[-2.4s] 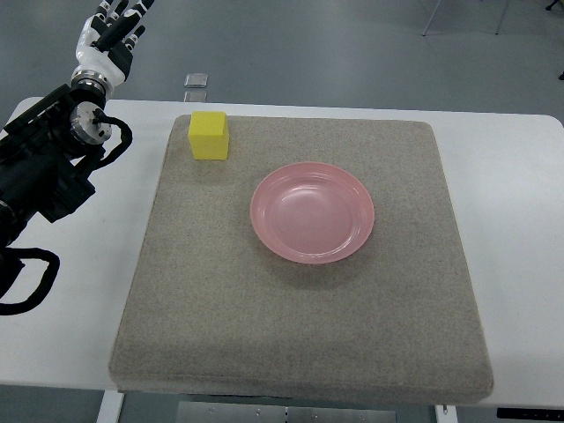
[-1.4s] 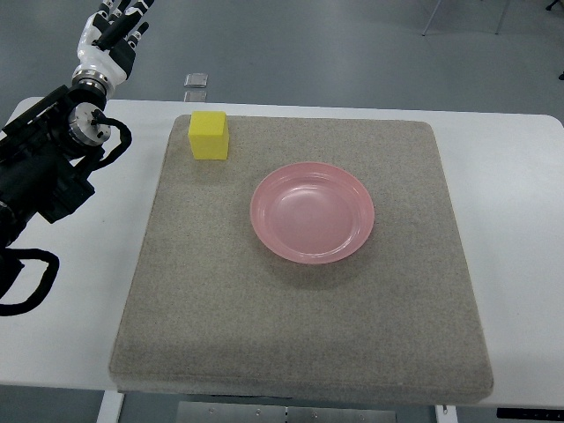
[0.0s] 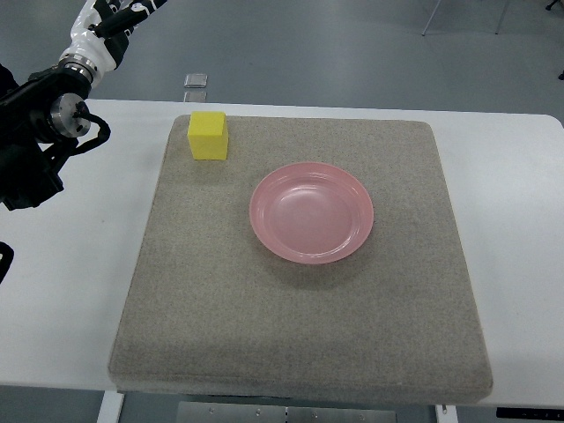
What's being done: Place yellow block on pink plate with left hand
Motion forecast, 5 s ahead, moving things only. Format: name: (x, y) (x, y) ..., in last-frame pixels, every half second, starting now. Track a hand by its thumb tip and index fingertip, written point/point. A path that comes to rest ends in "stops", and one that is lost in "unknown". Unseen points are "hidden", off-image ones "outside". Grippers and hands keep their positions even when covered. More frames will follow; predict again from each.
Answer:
yellow block: (209, 136) (209, 136) (209, 136) (209, 136) (209, 136) (209, 136) (209, 136) (209, 136) (207, 136) (215, 132) (271, 139)
left robot hand: (167, 0)/(127, 0) (211, 57)/(189, 9) (213, 112)/(218, 51) (202, 145)/(226, 86) (205, 151)/(231, 94) (204, 155)/(230, 104) (204, 154)/(228, 109) (205, 155)/(228, 113) (206, 150)/(225, 115) (216, 143)/(234, 110) (269, 150)/(292, 115)

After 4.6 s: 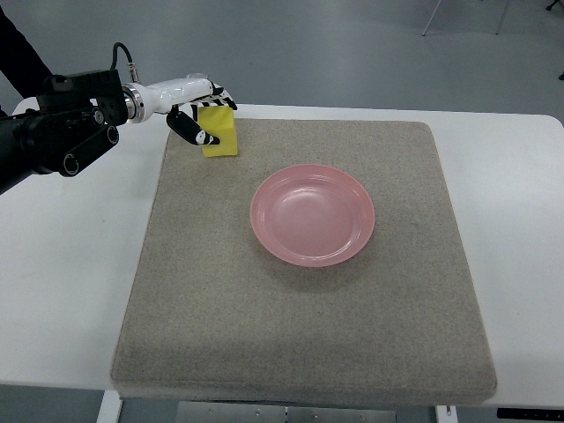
yellow block: (218, 131) (278, 144) (310, 175) (308, 195) (308, 201) (308, 202) (309, 203) (304, 201) stops
left robot hand: (219, 142)/(236, 108) (275, 156)/(300, 120) (305, 188)/(337, 154) (302, 207)/(336, 177) (302, 213)/(337, 184) (302, 215)/(337, 184) (289, 207)/(331, 165) (259, 172)/(296, 123) (223, 121)/(240, 59) (198, 83)/(179, 21) (182, 62)/(147, 21)

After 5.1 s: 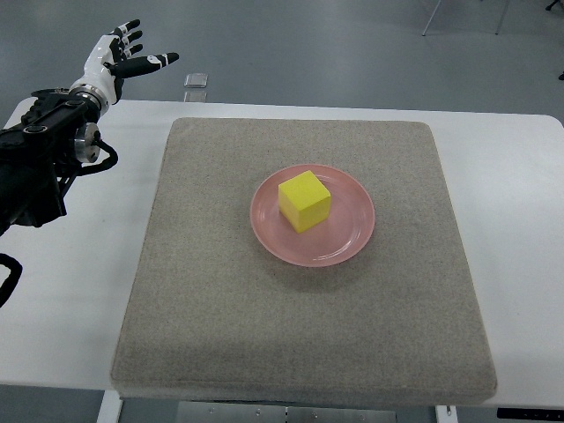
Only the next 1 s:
left robot hand: (178, 56)/(139, 21) (172, 37)/(139, 20) (167, 29)/(138, 14)

